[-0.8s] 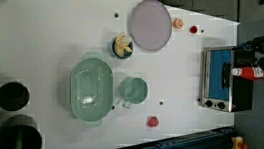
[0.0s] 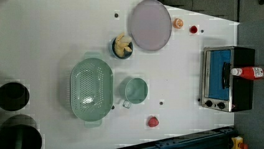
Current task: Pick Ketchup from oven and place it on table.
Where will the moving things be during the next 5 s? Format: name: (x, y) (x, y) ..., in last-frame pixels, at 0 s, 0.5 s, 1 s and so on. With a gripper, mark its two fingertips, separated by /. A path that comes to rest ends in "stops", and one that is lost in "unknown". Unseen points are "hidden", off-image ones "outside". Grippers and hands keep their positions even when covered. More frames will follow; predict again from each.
red ketchup bottle: (250, 73) (250, 73) (250, 73) (250, 73) (249, 74) (250, 73) (250, 75) (253, 74) (247, 69) (242, 63) (226, 56)
black robot gripper: outside outside outside (260, 65)/(260, 84) (253, 66)/(254, 84) (252, 66)/(255, 81) (252, 67)/(255, 82) (255, 66)/(258, 81) (246, 60)/(254, 74) (237, 54)/(249, 67) (218, 48)/(234, 61)

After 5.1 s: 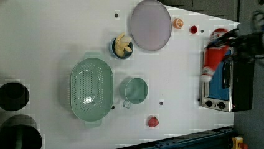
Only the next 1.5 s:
red ketchup bottle: (215, 54) (189, 75) (189, 70) (175, 74)
black robot gripper: (206, 47)/(222, 59) (182, 70)/(194, 80) (183, 64)/(193, 76) (181, 63)/(189, 78)

